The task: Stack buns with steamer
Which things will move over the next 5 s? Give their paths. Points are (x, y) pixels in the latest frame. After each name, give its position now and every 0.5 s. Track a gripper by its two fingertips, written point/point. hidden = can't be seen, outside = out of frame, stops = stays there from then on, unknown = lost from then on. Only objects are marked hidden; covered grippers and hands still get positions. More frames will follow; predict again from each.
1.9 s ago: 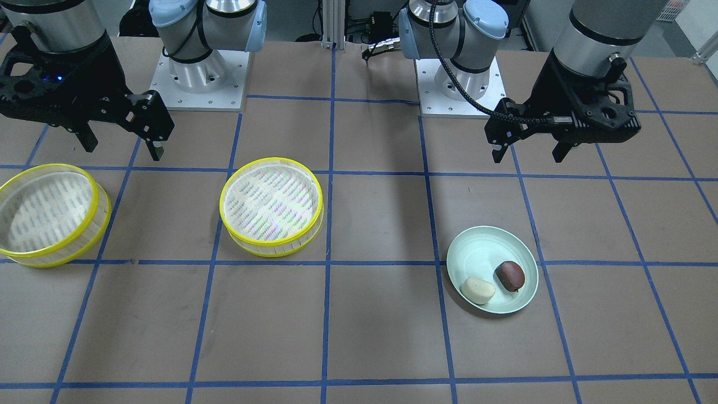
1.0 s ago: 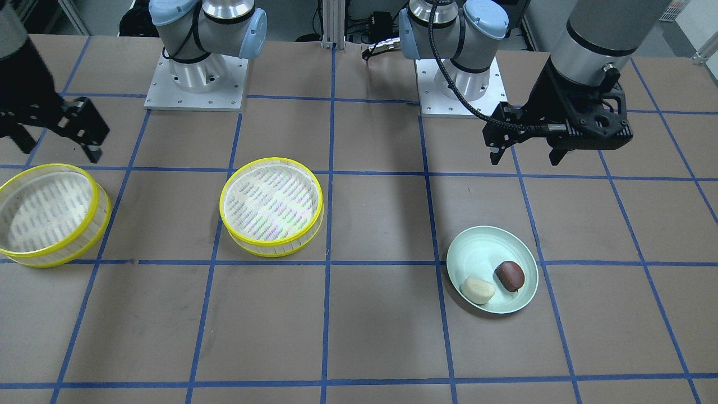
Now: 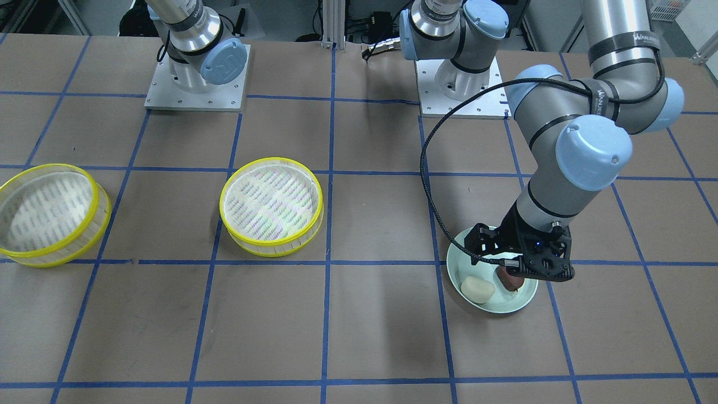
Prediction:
yellow-rimmed steamer tray: (49, 214) (47, 215) (45, 214) (45, 210) (61, 204) (77, 198) (92, 192) (99, 189) (114, 187) (138, 188) (186, 188)
white bun: (478, 290) (478, 290) (477, 289) (467, 283) (425, 262) (384, 241) (345, 220) (314, 203) (298, 196) (298, 200) hidden
robot's left gripper: (520, 266)/(474, 260) (500, 281)/(459, 273) (489, 282)/(455, 275) (479, 282)/(471, 281) (485, 275)/(482, 274) (432, 245)/(430, 245) (339, 205)/(337, 204) (300, 185)/(298, 184) (300, 179)/(298, 178) (314, 181)/(286, 175) (383, 209)/(338, 204)
robot's right gripper: outside outside outside outside (12, 200)/(8, 200) (32, 195)/(27, 196) (36, 195)/(31, 196) (47, 191)/(42, 191) (53, 189)/(49, 190) (84, 184)/(80, 184) (149, 180)/(145, 180)

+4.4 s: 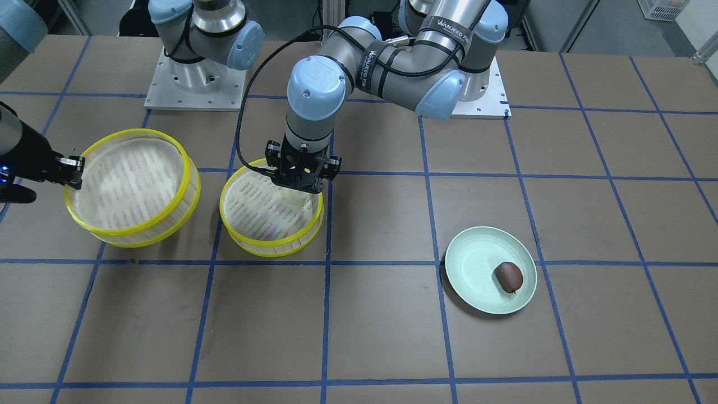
yellow-rimmed steamer tray: (132, 187) (180, 188) (228, 189) (266, 190) stops
brown bun: (509, 275) (509, 275) (509, 275) (509, 275) (510, 278) (510, 280) (516, 282) (525, 279) (479, 244) (416, 202) (366, 185)
robot's left gripper: (311, 181)/(287, 175) (371, 205)/(326, 199) (478, 236)/(431, 234) (526, 254)/(481, 254) (531, 263)/(491, 270) (520, 267)/(486, 277) (506, 272)/(495, 275) (520, 273)/(515, 274) (519, 238)/(514, 239) (433, 199)/(428, 200) (352, 171)/(347, 170)
robot's right gripper: (80, 185)/(76, 185) (140, 180)/(136, 180) (203, 187)/(199, 187) (215, 188)/(211, 188) (219, 190)/(215, 190) (222, 189)/(218, 189) (215, 187)/(210, 187) (224, 190)/(183, 186) (211, 158)/(153, 154) (204, 116)/(140, 115) (203, 111)/(138, 110)

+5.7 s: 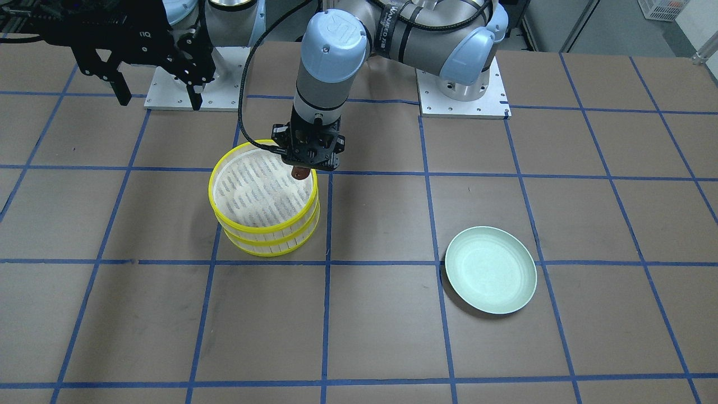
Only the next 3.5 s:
brown bun: (301, 168) (299, 175) (297, 182) stops
robot's left gripper: (304, 162)/(300, 161) (297, 173)/(291, 172) (310, 177)/(276, 171) (333, 183)/(289, 177) (414, 204)/(364, 201) (527, 197)/(474, 198) (552, 153)/(497, 156) (548, 149)/(494, 152)

